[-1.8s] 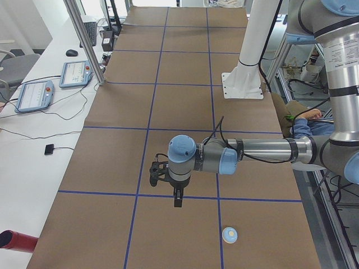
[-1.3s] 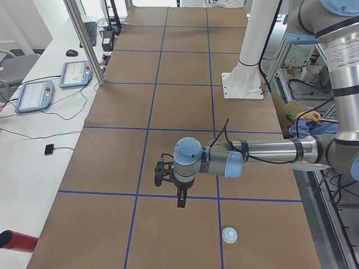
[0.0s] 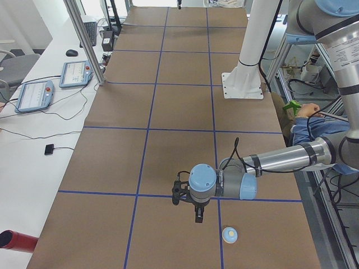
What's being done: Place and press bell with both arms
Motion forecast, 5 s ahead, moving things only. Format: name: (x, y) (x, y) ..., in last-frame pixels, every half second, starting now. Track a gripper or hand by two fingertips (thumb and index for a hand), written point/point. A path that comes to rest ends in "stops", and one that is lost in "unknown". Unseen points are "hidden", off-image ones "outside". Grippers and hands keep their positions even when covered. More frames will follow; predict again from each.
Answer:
small blue and white bell: (229, 235) (229, 235) (229, 235) (229, 235) (229, 235) (229, 235) (229, 235) (229, 235) (225, 227) (213, 208) (188, 167)
human hand: (315, 112)/(320, 109) (312, 110)/(317, 107) (309, 108)/(314, 104) (306, 106)/(312, 102) (306, 106)/(312, 102) (307, 106)/(314, 102) (308, 105)/(315, 101) (308, 103)/(315, 100) (308, 101)/(315, 97) (308, 101)/(316, 95) outside
robot's left gripper: (198, 217)/(200, 196) (212, 231)/(211, 210) (223, 240)/(220, 218) (229, 243)/(225, 222) (232, 245)/(227, 223) (232, 244)/(228, 223) (232, 245)/(229, 224) (231, 245)/(228, 225) (229, 241)/(227, 226) (216, 220)/(215, 205) (184, 173)/(185, 161)

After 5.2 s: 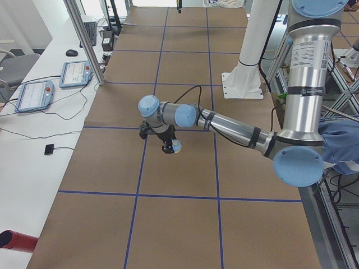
small blue and white bell: (175, 146) (170, 108) (167, 82) (170, 82) (172, 82) (173, 82) (173, 83) (173, 83) (173, 83) hidden hidden
human hand: outside outside (306, 106)/(312, 103) (306, 106)/(312, 103) (306, 106)/(312, 103) (306, 106)/(312, 103) (306, 106)/(312, 103) (304, 107)/(310, 103) (301, 109)/(308, 105) stops
robot's left gripper: (173, 152)/(175, 141) (164, 108)/(166, 99) (166, 85)/(168, 79) (169, 86)/(171, 80) (171, 86)/(172, 80) (172, 86)/(173, 80) (172, 86)/(173, 80) (172, 86)/(174, 80) (169, 85)/(171, 77) (167, 84)/(169, 76) (169, 102)/(171, 91)
robot's right gripper: (179, 14)/(178, 11) (179, 15)/(178, 11) (179, 15)/(177, 12) (179, 16)/(178, 13) (179, 17)/(178, 14) (179, 17)/(177, 14) (179, 17)/(177, 14) (179, 17)/(177, 14) (176, 18)/(175, 15) (167, 30)/(168, 26) (171, 57)/(172, 53)

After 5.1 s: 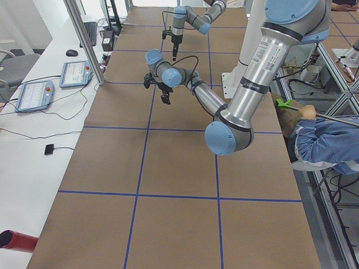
human hand: (300, 111)/(306, 106) (304, 112)/(310, 107) (311, 115)/(316, 110) (321, 120)/(324, 114) outside outside outside outside outside outside outside
robot's left gripper: (169, 104)/(172, 93) (170, 109)/(173, 98) (171, 110)/(174, 98) (171, 110)/(174, 98) (171, 110)/(174, 98) (171, 110)/(174, 98) (171, 109)/(174, 97) (168, 122)/(172, 109) (160, 157)/(167, 141) (156, 195)/(165, 175) (162, 207)/(168, 186)
robot's right gripper: (172, 61)/(173, 56) (172, 75)/(173, 75) (172, 78)/(172, 78) (171, 78)/(171, 78) (170, 79)/(170, 79) (170, 78)/(170, 78) (169, 61)/(169, 61) (170, 37)/(170, 36) (175, 16)/(175, 12) (183, 3)/outside (185, 0)/outside

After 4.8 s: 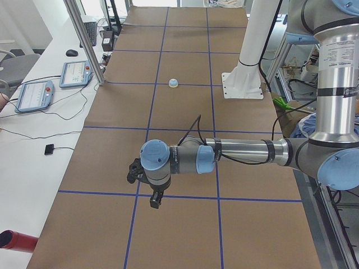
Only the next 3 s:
human hand: outside outside outside (301, 112)/(307, 107) (305, 113)/(310, 108) (308, 115)/(313, 111) (311, 119)/(317, 118)
robot's left gripper: (159, 203)/(166, 182) (165, 210)/(170, 188) (172, 206)/(177, 184) (180, 206)/(184, 185) (184, 214)/(187, 192) (184, 216)/(186, 194) (180, 209)/(181, 187)

